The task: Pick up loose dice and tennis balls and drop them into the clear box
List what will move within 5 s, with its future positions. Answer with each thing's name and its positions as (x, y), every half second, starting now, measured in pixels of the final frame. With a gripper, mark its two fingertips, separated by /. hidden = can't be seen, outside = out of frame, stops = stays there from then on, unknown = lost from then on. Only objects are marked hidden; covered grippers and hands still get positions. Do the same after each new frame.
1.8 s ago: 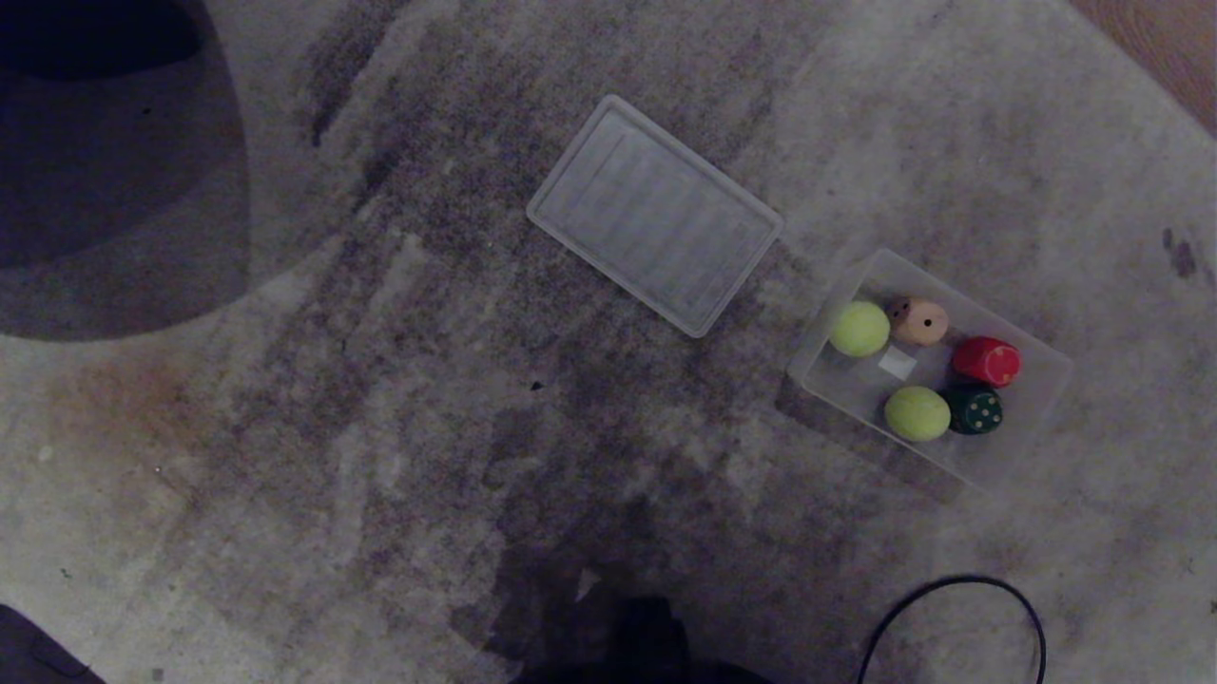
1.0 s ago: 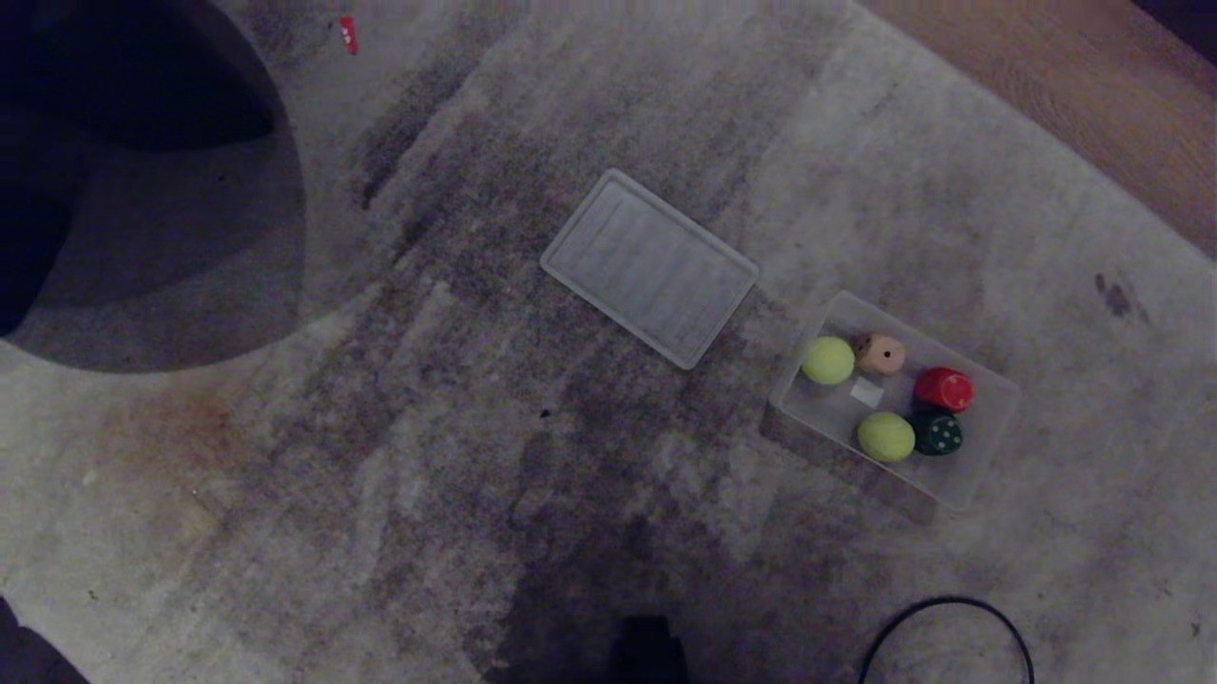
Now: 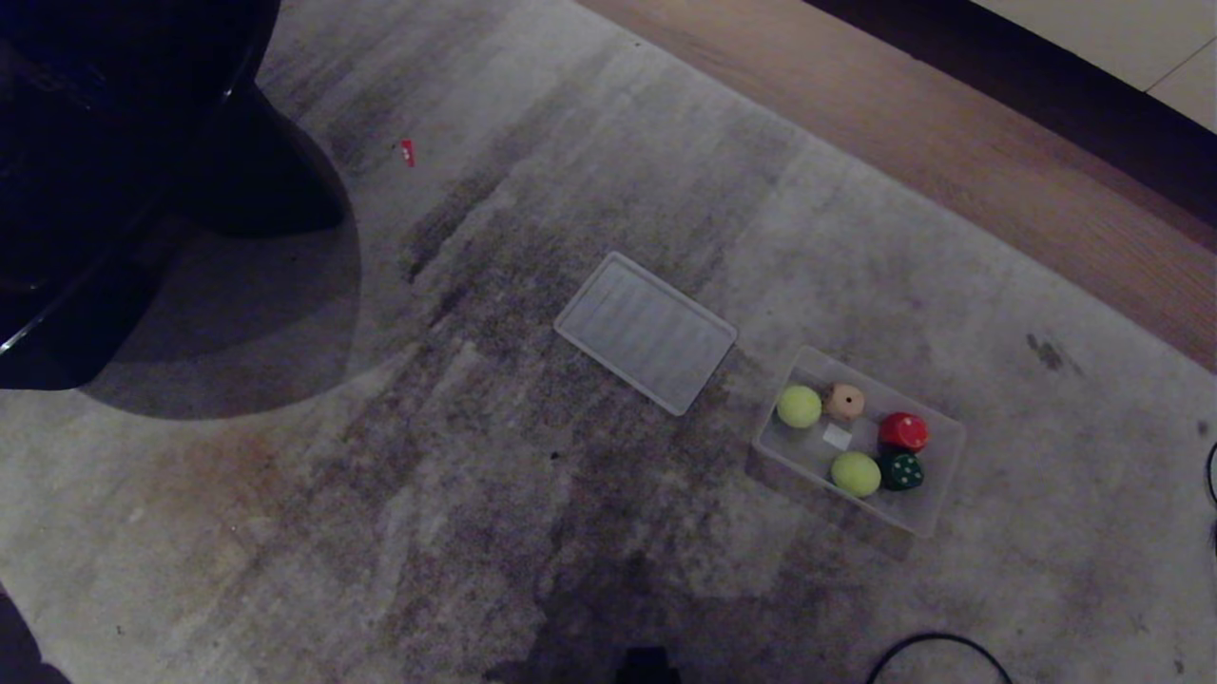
yellow die: hidden (34, 258) (91, 282) (151, 308) (193, 333) (231, 358) (271, 373) (341, 362) (410, 350) (523, 329) (624, 321)

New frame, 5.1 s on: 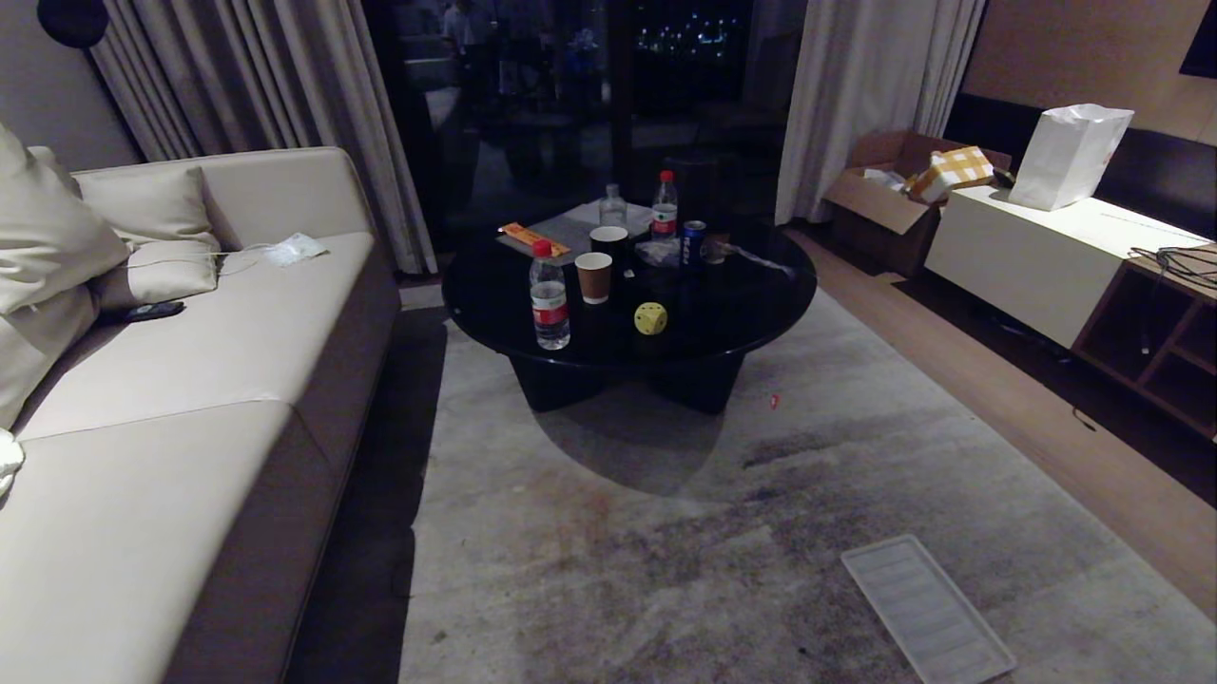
yellow die: (650, 319) (651, 325) (654, 353) (662, 388) (669, 429) (679, 488) (686, 530) (688, 547) (690, 547) (793, 565) (821, 571)

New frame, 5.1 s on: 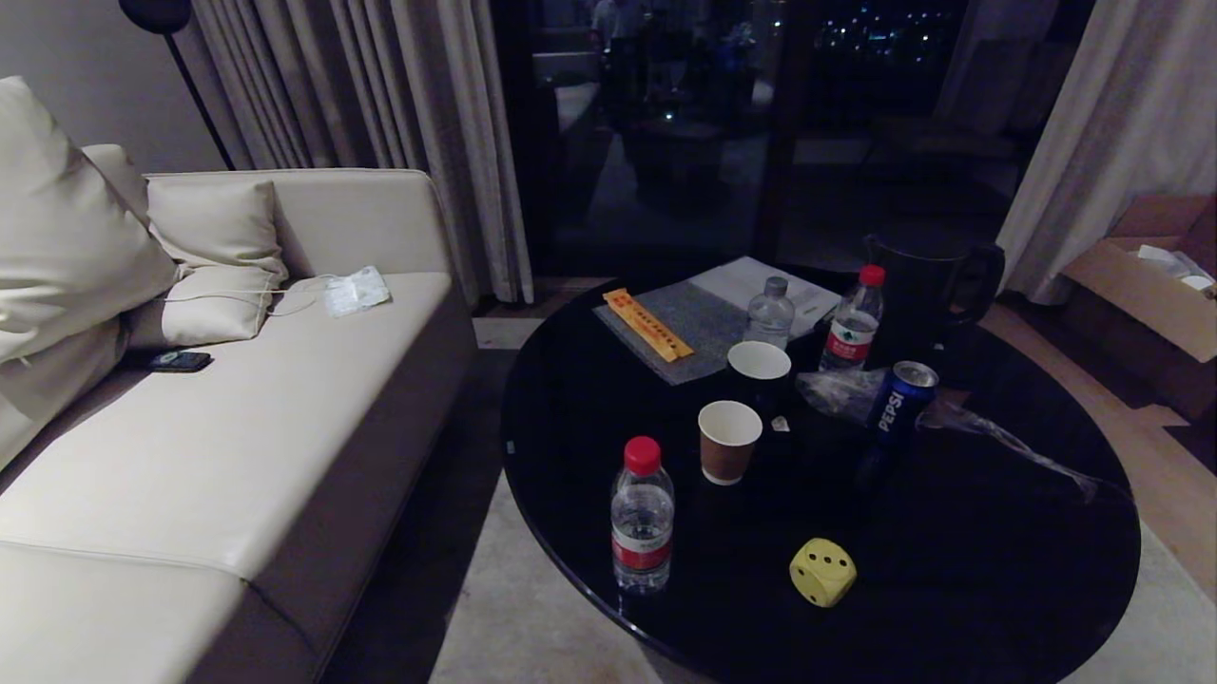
yellow die: (823, 572) (836, 570) (849, 572) (862, 574) (875, 577) stops
robot's right gripper: outside outside outside outside outside outside (1094, 611)/(1095, 611) (962, 602)/(994, 573) (916, 623)/(958, 563) (846, 589)/(890, 517) (854, 593)/(902, 517)

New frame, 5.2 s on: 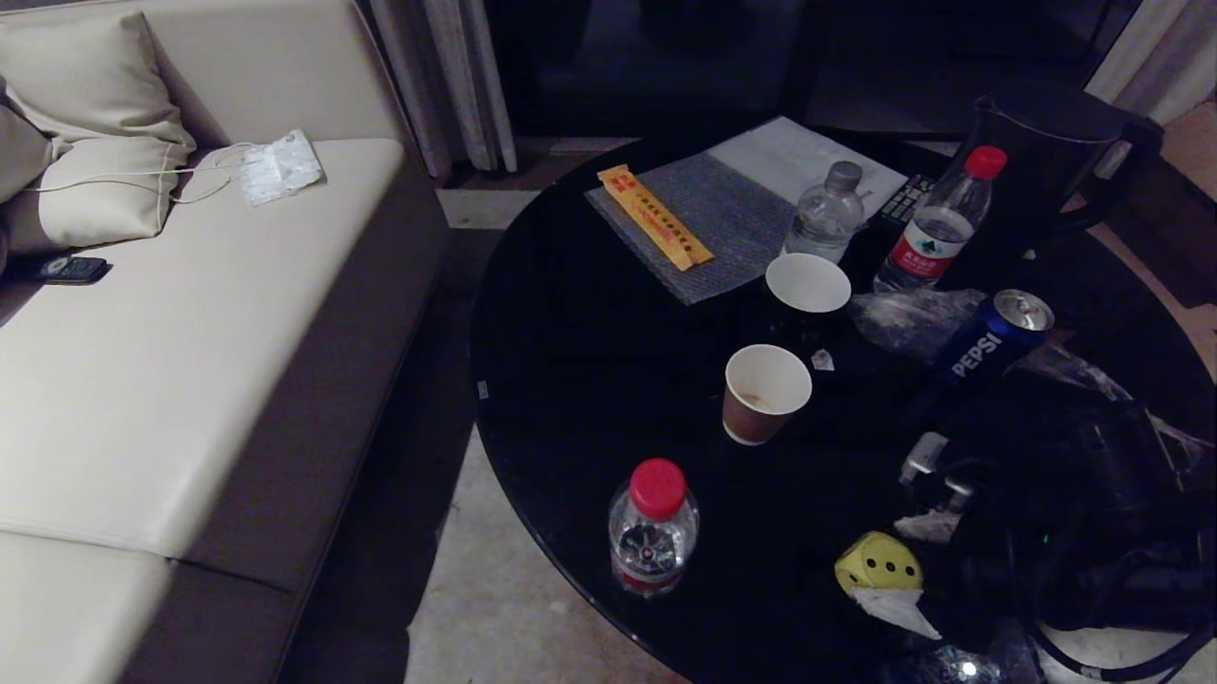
yellow die: (879, 574) (912, 568) hidden hidden hidden hidden hidden hidden hidden hidden hidden
robot's right gripper: (859, 589)/(900, 522) (890, 585)/(916, 546) (1032, 583)/(1081, 564) outside outside outside stops

